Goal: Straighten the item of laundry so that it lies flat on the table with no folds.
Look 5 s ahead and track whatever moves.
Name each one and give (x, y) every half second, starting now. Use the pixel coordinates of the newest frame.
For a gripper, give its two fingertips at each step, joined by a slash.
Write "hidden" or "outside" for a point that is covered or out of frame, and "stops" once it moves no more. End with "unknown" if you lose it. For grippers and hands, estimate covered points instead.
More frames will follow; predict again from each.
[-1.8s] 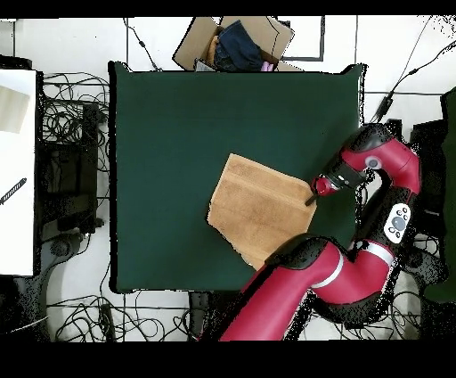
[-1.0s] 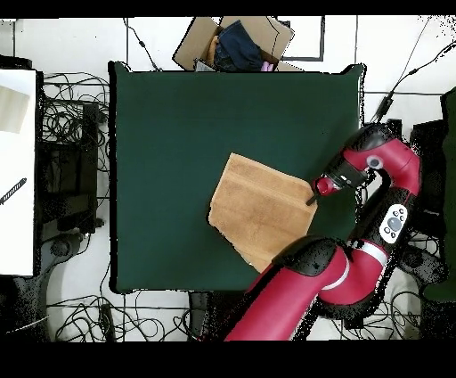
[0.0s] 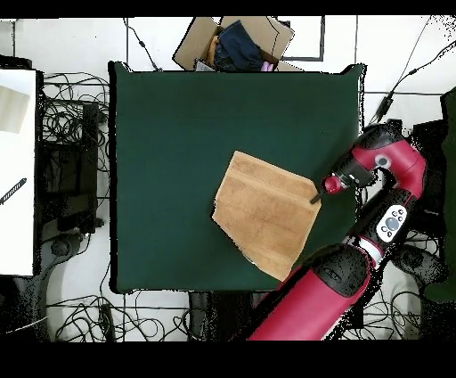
orange towel: (266, 213) (268, 211) (270, 209) (272, 207) (273, 206) (274, 205) (275, 204) (276, 203) stops
gripper: (312, 202)/(312, 202) (315, 200)/(315, 200) (317, 197)/(317, 197) (318, 195)/(318, 195) (319, 194)/(319, 194) (320, 192)/(320, 192) (321, 190)/(321, 190) (323, 189)/(323, 189) (323, 187)/(323, 187) stops

